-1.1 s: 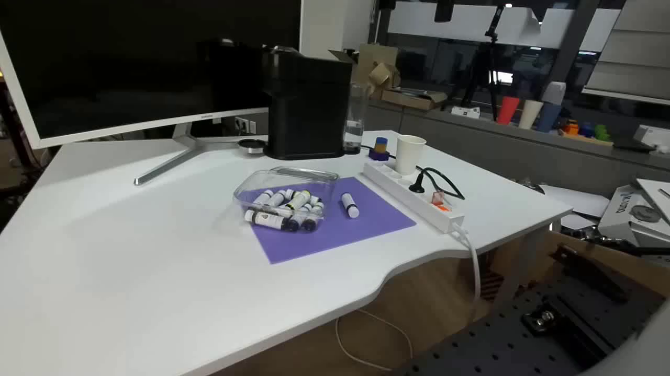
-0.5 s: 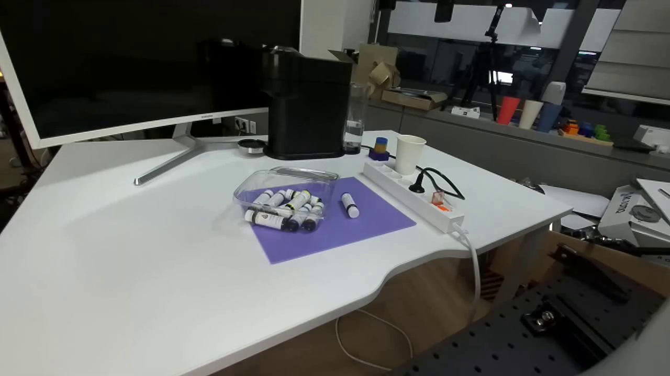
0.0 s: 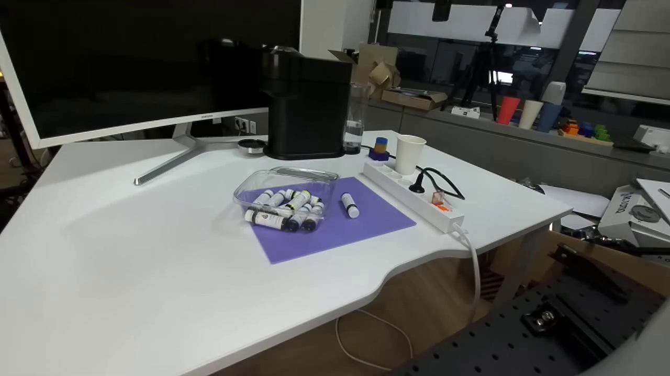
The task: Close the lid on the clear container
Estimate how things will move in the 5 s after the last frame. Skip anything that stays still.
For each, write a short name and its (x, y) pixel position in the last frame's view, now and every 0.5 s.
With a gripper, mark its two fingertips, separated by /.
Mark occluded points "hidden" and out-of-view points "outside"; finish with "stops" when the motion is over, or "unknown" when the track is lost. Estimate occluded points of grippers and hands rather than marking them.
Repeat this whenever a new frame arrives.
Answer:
gripper: (436, 19)/(387, 9) (418, 34)/(371, 24) (372, 84)/(330, 61) (360, 101)/(322, 74) (370, 120)/(335, 98) (375, 156)/(343, 136) (361, 165)/(330, 145) (361, 172)/(332, 151) (353, 185)/(325, 166) (341, 188)/(314, 169) (331, 185)/(306, 163)

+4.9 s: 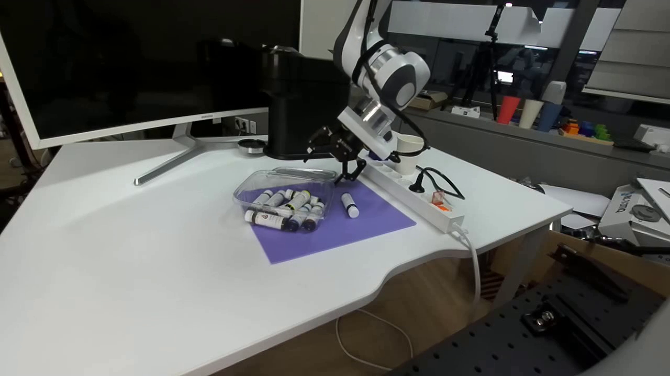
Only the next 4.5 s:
clear plastic lid: (301, 176) (301, 168) (299, 156) (297, 146) (293, 142) (288, 140) (289, 139) (287, 154) (285, 171) (284, 187)
gripper: (332, 185)/(307, 164) (325, 180)/(301, 156) (322, 169)/(298, 146) (319, 152)/(294, 132) (314, 146)/(287, 129) (313, 147)/(286, 135) (320, 146)/(294, 140) (307, 141)/(282, 136) (298, 116)/(273, 108) (332, 120)/(302, 113)

